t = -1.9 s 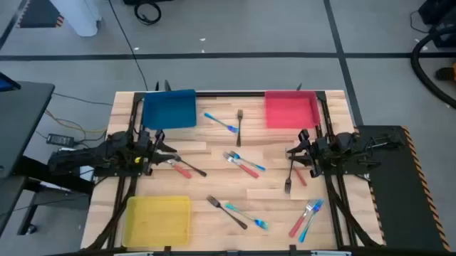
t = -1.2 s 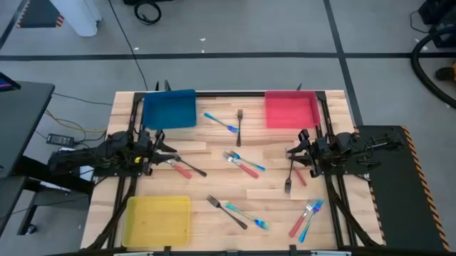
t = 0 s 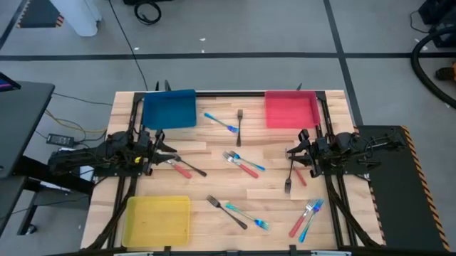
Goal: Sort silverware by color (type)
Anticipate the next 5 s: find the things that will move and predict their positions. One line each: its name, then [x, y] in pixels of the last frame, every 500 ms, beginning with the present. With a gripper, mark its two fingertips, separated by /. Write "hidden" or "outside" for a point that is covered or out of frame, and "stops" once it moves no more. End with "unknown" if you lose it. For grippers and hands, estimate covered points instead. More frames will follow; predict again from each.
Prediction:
robot's left gripper: [177, 152]/[175, 157] [177, 152]/[175, 157] [177, 152]/[175, 157] [177, 152]/[175, 157] [177, 152]/[175, 157] [177, 150]/[176, 155] [173, 134]/[173, 139] [174, 134]/[173, 138] [173, 131]/[173, 136] [173, 132]/[173, 136] [177, 135]/[177, 139]
robot's right gripper: [289, 157]/[287, 152] [289, 157]/[287, 152] [288, 156]/[287, 151] [288, 153]/[286, 148] [288, 152]/[287, 147] [291, 150]/[289, 145] [292, 149]/[291, 144] [285, 153]/[284, 149] [288, 133]/[289, 128] [289, 126]/[290, 121] [283, 129]/[285, 124]

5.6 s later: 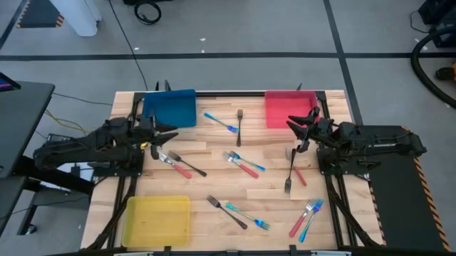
black metal fork: [187, 164] [187, 164] [187, 164] [187, 164] [187, 164] [187, 163] [187, 163] [186, 155] [183, 131] [175, 109] [168, 106]
red-handled fork: [175, 166] [175, 166] [175, 166] [175, 166] [175, 166] [175, 166] [172, 171] [169, 180] stops
robot's left gripper: [179, 128]/[180, 133] [189, 132]/[190, 137] [195, 147]/[195, 152] [192, 153]/[192, 158] [190, 161]/[190, 165] [188, 163]/[189, 167] [188, 164]/[188, 165] [189, 158]/[189, 158] [187, 127]/[187, 127] [172, 104]/[173, 104] [171, 109]/[171, 109]
robot's right gripper: [286, 121]/[288, 117] [281, 128]/[283, 123] [278, 130]/[279, 125] [277, 129]/[279, 125] [278, 129]/[279, 125] [278, 129]/[279, 124] [278, 128]/[279, 123] [277, 128]/[279, 124] [273, 132]/[274, 128] [269, 137]/[270, 133] [269, 137]/[270, 133]

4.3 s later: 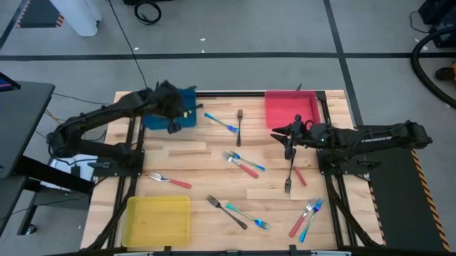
black metal fork: [181, 112] [166, 104] [171, 110] [174, 116] stops
robot's left gripper: [181, 110]/[182, 111] [166, 106]/[166, 106] [172, 112]/[173, 112] [174, 112]/[175, 115] [180, 116]/[182, 119] [198, 122]/[199, 126] [208, 135]/[208, 140] [206, 129]/[207, 133] [205, 122]/[205, 126] stops
robot's right gripper: [270, 135]/[272, 131] [269, 137]/[270, 133] [269, 137]/[270, 133] [269, 137]/[270, 133] [269, 146]/[269, 141] [261, 150]/[262, 146] [244, 158]/[245, 154] [236, 167]/[237, 163] stops

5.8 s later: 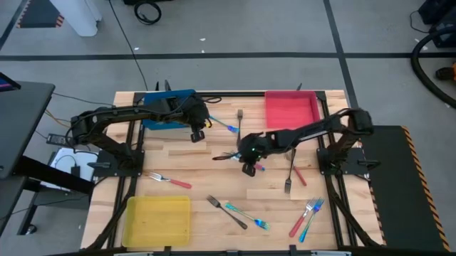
red-handled fork: [243, 160] [258, 144] [274, 127] [271, 128] [273, 128] [274, 128] [274, 128] [274, 127] [274, 127] [274, 127] [275, 120]
robot's right gripper: [240, 160]/[241, 158] [264, 123]/[264, 123] [273, 128]/[274, 128] [274, 138]/[275, 135] [277, 136]/[278, 134] [279, 138]/[280, 136] [279, 137]/[279, 135] [280, 133]/[282, 130] [280, 137]/[281, 135] [281, 139]/[281, 138] [285, 123]/[285, 122]

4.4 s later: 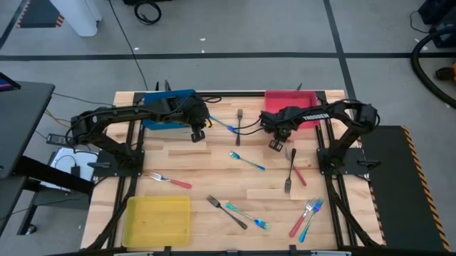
red-handled fork: [274, 128] [274, 123] [283, 109] [286, 106] [286, 109] [287, 112] stops
robot's left gripper: [206, 122]/[207, 125] [206, 122]/[207, 125] [207, 121]/[208, 124] [209, 119]/[210, 123] [209, 120]/[210, 123] [212, 117]/[213, 121] [218, 111]/[219, 117] [222, 116]/[224, 121] [220, 121]/[221, 126] stops
robot's right gripper: [281, 139]/[281, 138] [282, 129]/[283, 128] [291, 109]/[292, 107] [294, 112]/[294, 111] [292, 115]/[295, 112] [291, 111]/[293, 107] [289, 108]/[292, 104] [288, 109]/[291, 106] [285, 113]/[288, 110] stops

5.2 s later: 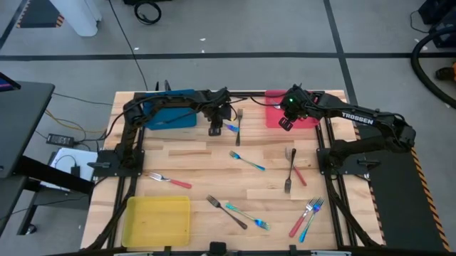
iridescent blue fork: [222, 122] [222, 122] [219, 125] [219, 127] [218, 127] [217, 133] [217, 133] [217, 133] [216, 133] [214, 133] [205, 139]
robot's left gripper: [222, 122]/[222, 127] [221, 120]/[221, 125] [217, 123]/[217, 127] [216, 124]/[216, 126] [216, 128]/[216, 128] [215, 131]/[215, 131] [216, 133]/[216, 133] [216, 131]/[216, 136] [216, 134]/[216, 136] [211, 136]/[211, 136] [206, 139]/[206, 139]

